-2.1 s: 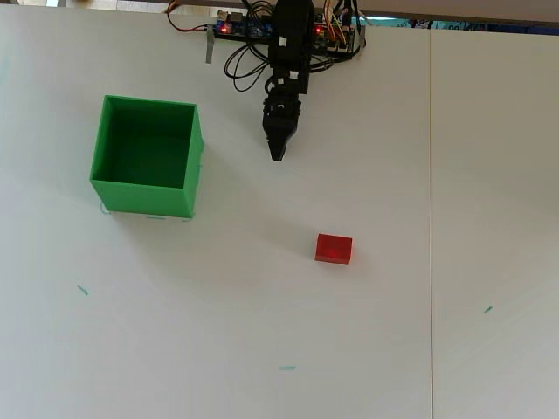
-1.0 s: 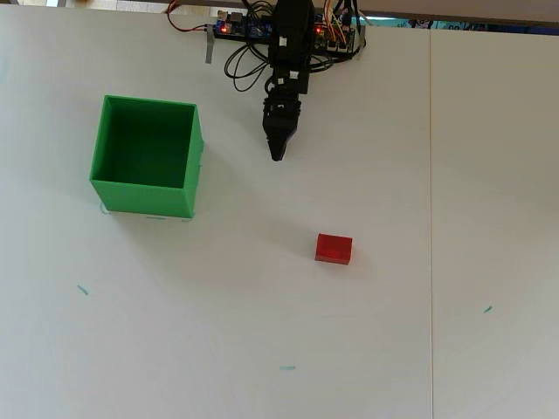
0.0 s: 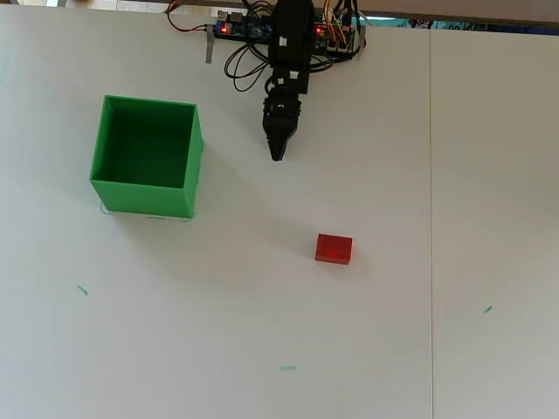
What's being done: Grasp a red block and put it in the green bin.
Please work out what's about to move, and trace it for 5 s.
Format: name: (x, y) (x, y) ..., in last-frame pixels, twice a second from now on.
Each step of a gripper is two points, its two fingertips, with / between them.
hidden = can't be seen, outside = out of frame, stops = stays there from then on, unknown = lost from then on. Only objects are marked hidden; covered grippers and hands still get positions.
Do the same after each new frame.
black robot gripper: (276, 159)/(279, 158) (274, 163)/(277, 162) (302, 182)/(303, 181) (312, 219)/(313, 214) (292, 229)/(294, 219) (289, 233)/(291, 219) (299, 243)/(302, 227) (310, 254)/(314, 234) (324, 257)/(326, 234) (331, 260)/(333, 235) (324, 265)/(330, 236)

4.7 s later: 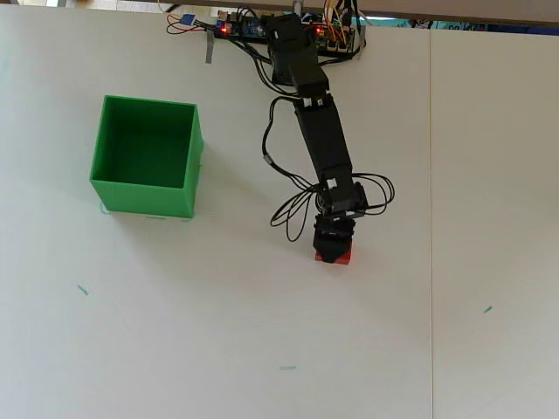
red block: (334, 249) (334, 249) (334, 249) (329, 246) (304, 208) (233, 138) (182, 110) (158, 110) (147, 114) (166, 137) (183, 155)
black robot gripper: (328, 261)/(332, 236) (321, 267)/(328, 237) (326, 271)/(328, 238) (320, 265)/(324, 236) (287, 222)/(296, 199) (210, 144)/(226, 129) (158, 110)/(178, 99) (136, 109)/(156, 99) (124, 112)/(145, 103) (124, 120)/(148, 109) (128, 128)/(155, 115)

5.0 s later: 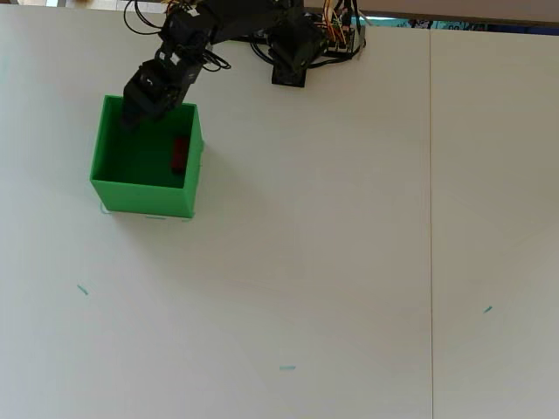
black robot gripper: (128, 128)/(155, 115) (177, 90)/(194, 86) (208, 97)/(223, 91) (239, 104)/(251, 96) (265, 113)/(275, 104) (270, 130)/(277, 124) (275, 147)/(279, 143) (279, 160)/(282, 159) stops

